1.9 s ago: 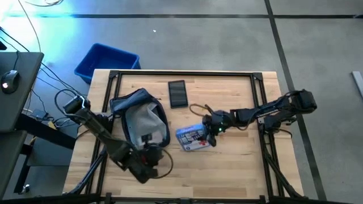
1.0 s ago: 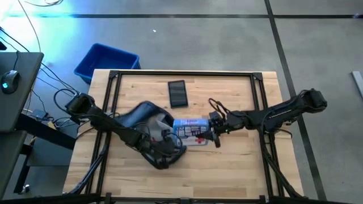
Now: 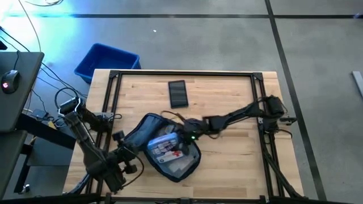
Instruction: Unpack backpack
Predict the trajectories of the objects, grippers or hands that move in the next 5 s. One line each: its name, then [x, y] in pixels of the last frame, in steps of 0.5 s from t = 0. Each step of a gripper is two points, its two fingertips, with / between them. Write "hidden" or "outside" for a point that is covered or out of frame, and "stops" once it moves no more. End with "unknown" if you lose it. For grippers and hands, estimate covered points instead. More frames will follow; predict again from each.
dark blue backpack: [163, 147] [166, 143] [166, 142] [167, 142] [171, 146] [173, 146] [173, 146] [173, 145] [173, 147] [173, 150] [175, 151]
blue and white first aid kit: [166, 148] [165, 140] [166, 139] [167, 141] [169, 143] [171, 143] [171, 142] [170, 144] [168, 146] [169, 148] [170, 149]
robot's left gripper: [138, 144]/[138, 146] [136, 154]/[137, 155] [142, 166]/[142, 167] [142, 148]/[143, 148] [148, 133]/[149, 134] [152, 135]/[153, 136] [152, 136]/[153, 137] [152, 134]/[152, 135] [145, 133]/[145, 134] [145, 149]/[146, 152] [155, 150]/[157, 158]
robot's right gripper: [171, 149]/[171, 145] [169, 142]/[171, 135] [174, 130]/[175, 118] [173, 143]/[173, 132] [179, 154]/[179, 142] [174, 139]/[177, 126] [173, 128]/[175, 119] [169, 125]/[169, 125] [171, 126]/[171, 126] [179, 127]/[179, 127] [175, 121]/[175, 121]

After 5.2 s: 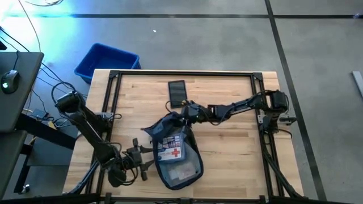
dark blue backpack: [175, 151] [174, 149] [170, 142] [158, 133] [147, 130] stops
blue and white first aid kit: [171, 148] [170, 148] [166, 139] [153, 131] [142, 127] stops
flat black phone-like device: [178, 94] [178, 94] [178, 94] [178, 94] [178, 94] [178, 94] [180, 97] [185, 109] [190, 142] [189, 149] [192, 149]
robot's left gripper: [158, 150]/[160, 157] [166, 151]/[167, 157] [171, 137]/[173, 140] [154, 126]/[155, 128] [141, 122]/[143, 124] [150, 130]/[152, 132] [162, 141]/[164, 143] [162, 142]/[163, 144] [165, 144]/[166, 147] [182, 146]/[182, 149] [181, 151]/[181, 152]
robot's right gripper: [177, 119]/[177, 118] [184, 107]/[188, 99] [185, 108]/[188, 101] [188, 111]/[190, 104] [197, 131]/[200, 124] [187, 128]/[190, 120] [184, 104]/[185, 104] [194, 122]/[194, 122] [204, 155]/[204, 155] [206, 160]/[207, 157] [211, 178]/[215, 169]

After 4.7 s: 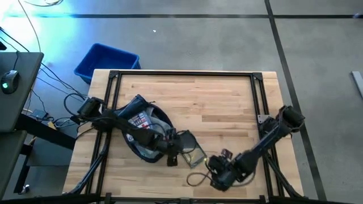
dark blue backpack: [145, 129] [148, 129] [154, 131] [155, 131] [156, 131] [156, 131] [155, 131] [155, 131] [156, 131] [153, 129] [151, 127]
blue and white first aid kit: [138, 126] [141, 127] [148, 128] [149, 129] [150, 129] [151, 129] [151, 129] [151, 129] [151, 129] [149, 127] [147, 126]
flat black phone-like device: [191, 149] [193, 150] [198, 152] [199, 153] [200, 153] [199, 154] [199, 155] [198, 155] [196, 154] [190, 153] [192, 152]
robot's left gripper: [182, 148]/[182, 150] [189, 153]/[189, 153] [191, 157]/[191, 157] [193, 153]/[193, 153] [194, 153]/[194, 153] [197, 164]/[197, 164] [189, 153]/[189, 153] [191, 154]/[191, 154] [194, 155]/[194, 155] [184, 157]/[184, 157] [180, 155]/[180, 155]
robot's right gripper: [211, 172]/[213, 165] [210, 179]/[215, 170] [210, 179]/[215, 170] [207, 182]/[212, 173] [207, 176]/[213, 168] [220, 163]/[226, 155] [220, 166]/[227, 161] [213, 157]/[219, 153] [207, 153]/[213, 149] [208, 153]/[213, 149] [204, 153]/[210, 150]

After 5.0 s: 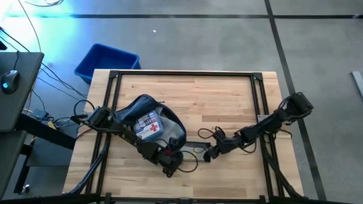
flat black phone-like device: [192, 152] [190, 152] [188, 153] [189, 153] [192, 152] [197, 152] [192, 151] [181, 148] [171, 145] [168, 145] [167, 145]
robot's left gripper: [180, 155]/[180, 155] [186, 156]/[186, 156] [182, 162]/[182, 162] [170, 158]/[170, 158] [177, 155]/[177, 155] [178, 156]/[178, 156] [168, 173]/[168, 173] [144, 172]/[144, 172] [146, 157]/[146, 157] [151, 157]/[151, 157] [154, 161]/[154, 161]
robot's right gripper: [204, 153]/[210, 150] [202, 152]/[206, 148] [202, 151]/[207, 148] [202, 152]/[207, 148] [200, 153]/[204, 149] [201, 153]/[203, 151] [204, 150]/[204, 150] [181, 137]/[181, 137] [175, 149]/[175, 149] [172, 146]/[172, 144] [176, 143]/[176, 136]

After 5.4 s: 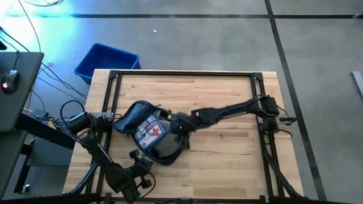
dark blue backpack: [153, 133] [153, 132] [153, 132] [156, 134] [169, 142] [182, 148] [186, 144] [188, 145] [189, 147] stops
blue and white first aid kit: [149, 133] [149, 132] [149, 131] [154, 133] [169, 142] [181, 149] [182, 146] stops
flat black phone-like device: [167, 145] [167, 144] [167, 144] [173, 146] [187, 156] [198, 163] stops
robot's left gripper: [153, 163]/[153, 163] [154, 164]/[154, 164] [146, 156]/[146, 156] [143, 157]/[143, 157] [139, 178]/[139, 178] [155, 148]/[155, 148] [159, 124]/[159, 124] [160, 123]/[160, 123] [161, 126]/[161, 126] stops
robot's right gripper: [174, 140]/[174, 131] [174, 141]/[175, 134] [176, 156]/[175, 150] [177, 153]/[176, 152] [209, 170]/[209, 170] [208, 172]/[208, 172] [208, 178]/[208, 178] [203, 180]/[203, 180] [203, 183]/[202, 179] [196, 132]/[198, 123] [187, 118]/[189, 116]

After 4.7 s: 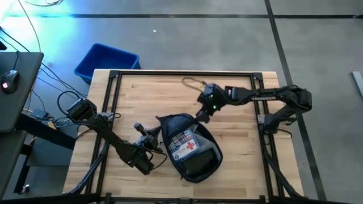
dark blue backpack: [189, 147] [190, 148] [187, 146] [192, 151] [196, 155] [196, 156] [196, 156] [195, 155] [190, 151] [193, 149] [195, 148]
blue and white first aid kit: [184, 146] [184, 146] [178, 151] [184, 154] [190, 157] [191, 157] hidden hidden hidden hidden hidden
robot's left gripper: [161, 127]/[161, 127] [161, 127]/[161, 127] [160, 128]/[160, 128] [156, 149]/[156, 149] [170, 136]/[170, 136] [186, 160]/[186, 160] [187, 166]/[187, 166] [188, 133]/[188, 133] [176, 145]/[176, 145] [174, 168]/[174, 169] [185, 170]/[183, 178]
robot's right gripper: [193, 122]/[196, 117] [181, 121]/[182, 119] [184, 124]/[184, 123] [202, 145]/[202, 145] [203, 149]/[203, 149] [208, 143]/[208, 142] [222, 151]/[220, 146] [219, 195]/[218, 192] [214, 140]/[214, 140] [215, 152]/[215, 149] [221, 174]/[221, 166]

